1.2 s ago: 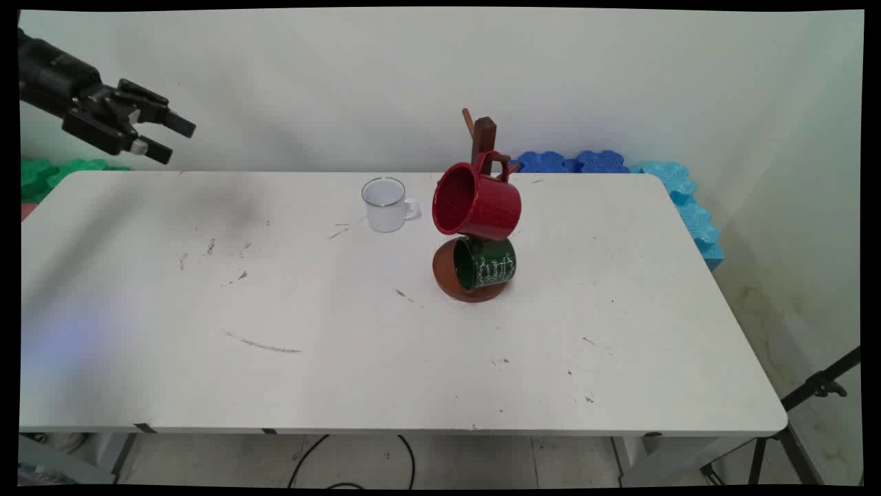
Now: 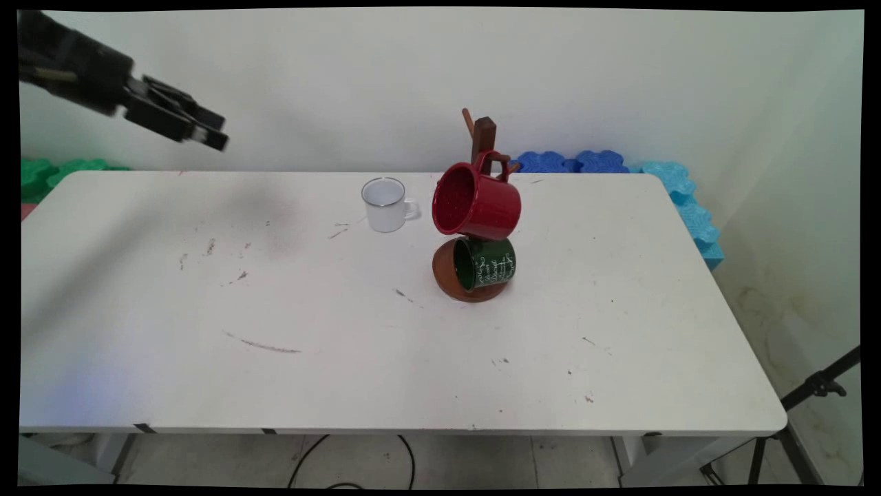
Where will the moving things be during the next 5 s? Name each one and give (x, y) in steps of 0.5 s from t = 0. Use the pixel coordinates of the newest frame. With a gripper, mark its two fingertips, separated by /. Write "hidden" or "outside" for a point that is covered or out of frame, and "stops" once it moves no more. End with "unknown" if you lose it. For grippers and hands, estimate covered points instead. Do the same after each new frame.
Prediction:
black robot gripper: (223, 124)/(224, 143) (298, 167)/(305, 190) (357, 197)/(368, 225) (401, 201)/(414, 239) (440, 202)/(456, 248) (461, 205)/(480, 251) (477, 211)/(495, 251) (493, 222)/(499, 230) (499, 217)/(505, 225) (503, 214)/(509, 221) (492, 218)/(497, 225)

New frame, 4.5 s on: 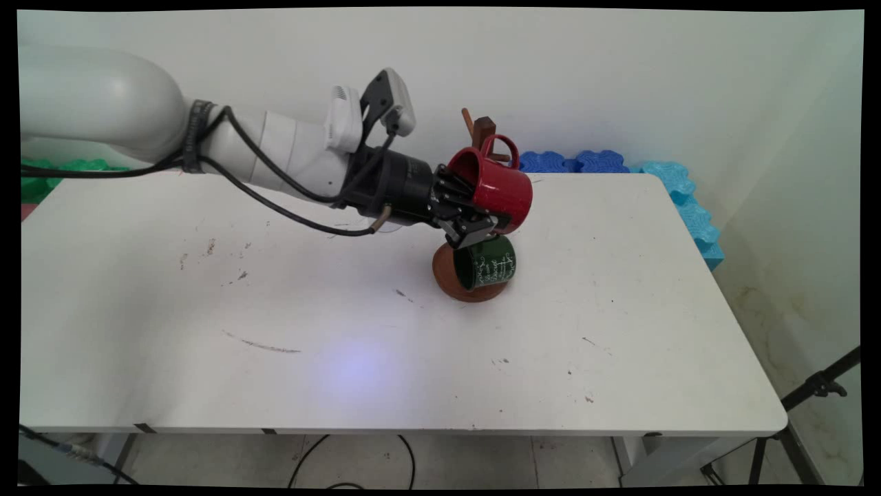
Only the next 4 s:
red mug: (489, 186) (480, 187) (446, 192) (388, 202) (330, 211) (327, 227) (336, 241) (343, 247) (349, 250)
black robot gripper: (504, 214)/(509, 220) (493, 217)/(498, 225) (455, 223)/(459, 231) (395, 229)/(396, 237) (335, 236)/(333, 242) (329, 252)/(328, 259) (335, 264)/(333, 271) (341, 269)/(339, 276) (346, 272)/(343, 279)

